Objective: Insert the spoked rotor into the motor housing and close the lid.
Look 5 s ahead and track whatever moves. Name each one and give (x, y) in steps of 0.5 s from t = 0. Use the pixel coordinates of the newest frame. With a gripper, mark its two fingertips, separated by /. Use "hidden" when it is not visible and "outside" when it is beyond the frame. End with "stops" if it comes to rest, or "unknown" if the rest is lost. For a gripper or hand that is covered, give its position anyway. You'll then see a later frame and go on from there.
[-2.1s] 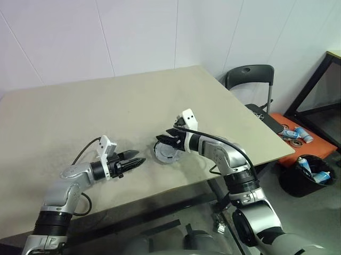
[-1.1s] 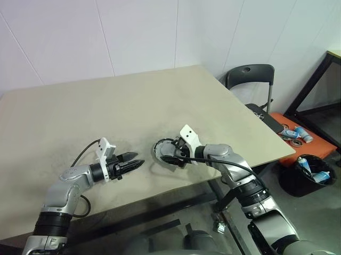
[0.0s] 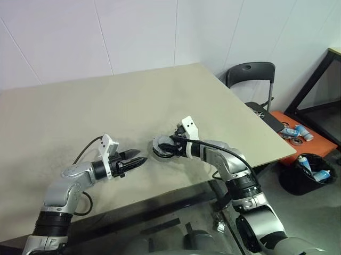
left gripper: (148, 158)/(141, 151) (150, 156)/(143, 149) (150, 156)/(143, 149) (150, 156)/(143, 149) (150, 155)/(142, 148) (151, 153)/(144, 146) (153, 152)/(146, 145) stops
right gripper: (158, 146)/(169, 137) (159, 147)/(169, 137) (158, 149)/(168, 137) (158, 151)/(168, 138) (159, 151)/(169, 139) (161, 152)/(171, 140) (158, 146)/(168, 138) (155, 146)/(167, 137) (157, 146)/(168, 137) (160, 149)/(170, 139) (160, 149)/(170, 139)

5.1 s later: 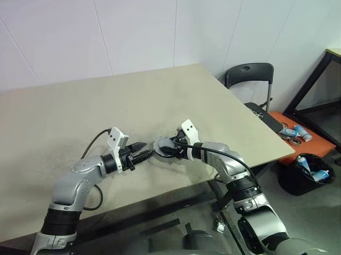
gray round lid: (165, 147) (166, 148) (168, 149) (170, 148) (172, 151) (172, 153) (171, 152) (171, 149) stops
round motor housing: (166, 150) (166, 151) (168, 152) (170, 152) (172, 154) (172, 156) (171, 156) (171, 153) stops
right gripper: (159, 148)/(169, 139) (160, 151)/(170, 140) (163, 152)/(172, 141) (165, 150)/(175, 141) (167, 154)/(175, 142) (167, 156)/(175, 144) (166, 155)/(175, 143) (166, 151)/(176, 140) stops

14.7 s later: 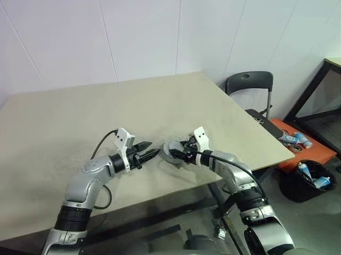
left gripper: (160, 149)/(152, 142) (160, 151)/(152, 145) (161, 152)/(153, 146) (162, 151)/(153, 144) (163, 142)/(155, 136) (173, 141)/(167, 139) (175, 146)/(170, 145) (176, 147)/(171, 146) (178, 146)/(173, 145) (177, 144)/(172, 143) (174, 142)/(170, 142)
right gripper: (169, 150)/(180, 142) (167, 152)/(177, 142) (165, 152)/(175, 141) (167, 151)/(177, 140) (170, 152)/(180, 142) (169, 153)/(179, 143) (169, 153)/(179, 143) (169, 153)/(181, 142) (172, 154)/(185, 143) (185, 154)/(192, 150) (186, 155)/(189, 156)

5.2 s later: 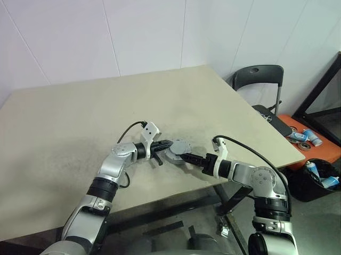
gray round lid: (179, 149) (177, 150) (174, 150) (172, 148) (170, 147) (167, 145) (161, 144) (157, 138) (151, 122) (147, 122) (147, 123)
round motor housing: (178, 153) (177, 153) (174, 152) (172, 151) (170, 150) (166, 149) (161, 148) (156, 142) (151, 126) (148, 126) (148, 127)
left gripper: (173, 142)/(168, 142) (172, 142)/(167, 142) (170, 145)/(165, 145) (168, 144)/(163, 144) (166, 142)/(161, 142) (162, 137)/(158, 138) (153, 120)/(149, 123) (140, 122)/(136, 126) (123, 122)/(120, 131) (140, 118)/(137, 130) (149, 116)/(145, 127)
right gripper: (180, 155)/(183, 158) (183, 156)/(190, 164) (176, 150)/(184, 160) (175, 147)/(182, 157) (174, 144)/(180, 153) (173, 143)/(178, 150) (170, 141)/(175, 149) (166, 135)/(171, 144) (161, 118)/(166, 128) (157, 118)/(161, 128) (158, 118)/(162, 129)

